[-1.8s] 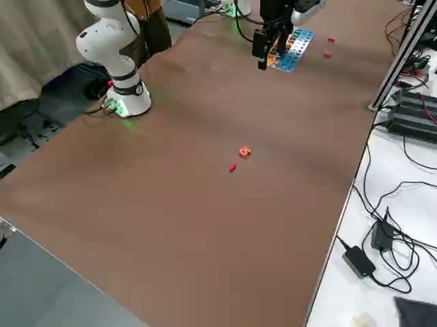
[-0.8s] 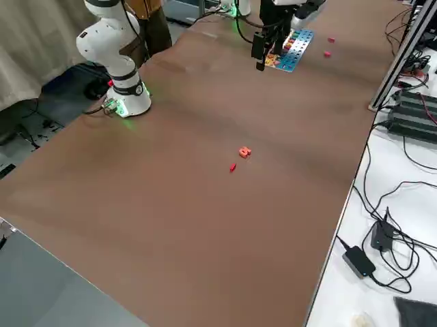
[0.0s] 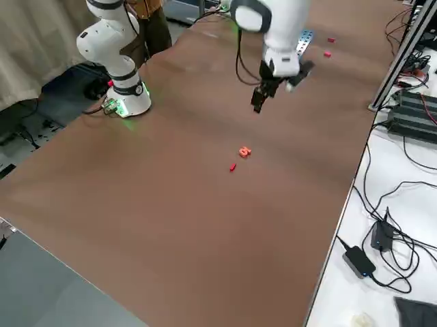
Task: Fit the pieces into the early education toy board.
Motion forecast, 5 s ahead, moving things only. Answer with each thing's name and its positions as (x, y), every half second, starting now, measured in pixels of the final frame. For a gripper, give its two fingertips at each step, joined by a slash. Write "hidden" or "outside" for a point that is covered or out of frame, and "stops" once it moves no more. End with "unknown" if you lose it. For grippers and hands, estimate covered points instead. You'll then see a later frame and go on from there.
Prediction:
blue number puzzle board: (289, 48) (289, 48) (289, 48) (289, 48) (288, 49) (288, 49) (287, 52) (286, 54) (281, 63) (275, 72) (270, 80)
left gripper: (255, 112)/(259, 111) (250, 126)/(255, 124) (245, 141)/(251, 138) (241, 153)/(248, 149) (241, 154)/(248, 150) (242, 155)/(249, 151) (243, 155)/(249, 151) (244, 156)/(249, 150) (241, 156)/(247, 150) (239, 154)/(247, 149) (242, 151)/(250, 147)
right gripper: outside outside outside (300, 29)/(303, 28) (300, 29)/(303, 28) (300, 29)/(303, 28) (299, 32)/(302, 30) (297, 34)/(300, 33) (294, 42)/(296, 41) (289, 50)/(292, 49) (286, 56)/(288, 55)

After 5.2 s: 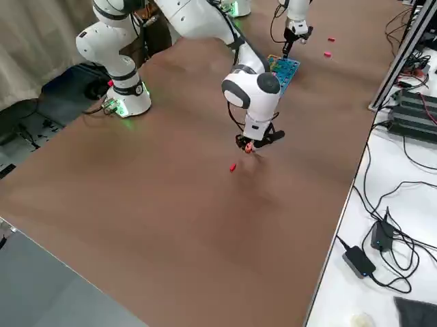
right gripper: (284, 59)/(287, 57) outside outside outside outside outside outside (336, 26)/(338, 26) (334, 29)/(337, 28) (332, 31)/(335, 30) (330, 33)/(333, 33)

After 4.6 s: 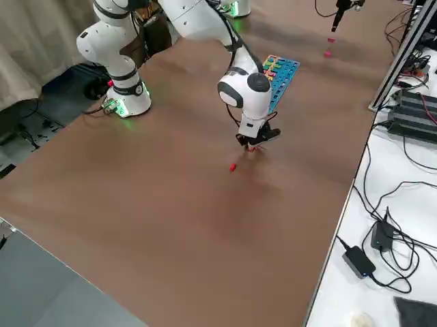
orange number piece: (251, 148) (250, 145) (249, 143) (254, 125) (259, 107) (259, 101) (258, 98) stops
left gripper: (247, 148)/(253, 146) (246, 146)/(252, 144) (246, 145)/(251, 142) (250, 127)/(255, 124) (254, 110)/(259, 106) (254, 104)/(259, 100) (254, 101)/(258, 97) stops
right gripper: (332, 31)/(335, 31) (330, 34)/(333, 33) (328, 36)/(330, 35) (327, 38)/(330, 37) stops

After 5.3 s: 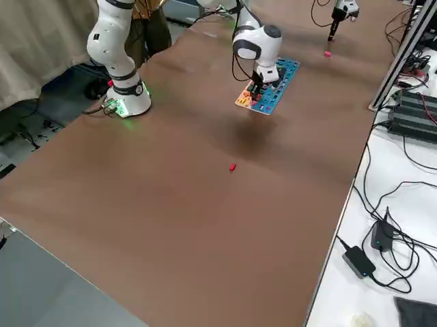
small red block piece: (331, 40) (337, 32) (332, 28) (327, 23) (305, 33) hidden hidden hidden hidden (281, 59) (281, 59)
left gripper: (254, 100)/(257, 96) (253, 100)/(257, 96) (253, 101)/(257, 96) (252, 102)/(257, 96) (251, 99)/(258, 94) (252, 102)/(258, 97) (252, 109)/(258, 104) (248, 130)/(252, 125) (243, 143)/(247, 138) (238, 156)/(242, 151) (233, 166)/(238, 160)
right gripper: (328, 41)/(331, 40) (333, 33)/(337, 32) (328, 29)/(332, 28) (323, 25)/(326, 24) (301, 35)/(304, 34) (288, 44)/(291, 43) (280, 51)/(283, 50) (280, 54)/(283, 54) (279, 57)/(282, 56) (278, 59)/(281, 58) (278, 60)/(281, 59)

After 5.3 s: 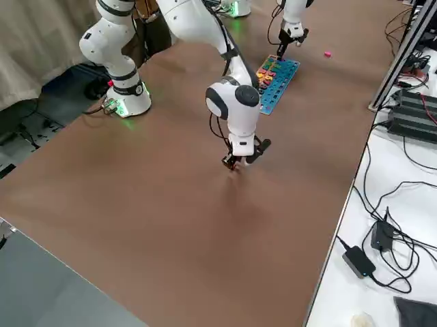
small red bar piece: (233, 167) (233, 167) (233, 167) (233, 167) (233, 167) (235, 163) (241, 154) (246, 144) (253, 126) (261, 106) (263, 99)
left gripper: (231, 170)/(236, 164) (231, 170)/(235, 165) (230, 171)/(235, 165) (230, 171)/(235, 166) (230, 171)/(234, 166) (232, 166)/(236, 162) (238, 157)/(242, 153) (243, 147)/(247, 143) (251, 129)/(254, 125) (258, 108)/(262, 105) (261, 102)/(265, 99)

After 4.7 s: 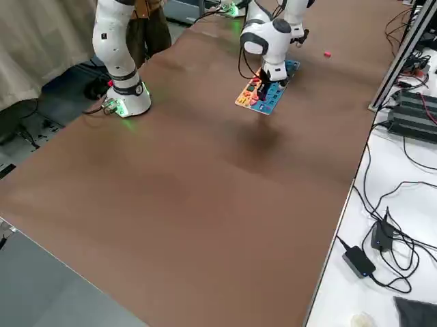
left gripper: (262, 100)/(265, 97) (261, 102)/(264, 100) (260, 105)/(264, 102) (259, 107)/(263, 104) (259, 107)/(263, 105) (259, 108)/(263, 105) (259, 108)/(263, 105) (259, 109)/(263, 105) (258, 104)/(262, 100) (257, 88)/(261, 85) (256, 73)/(259, 69)

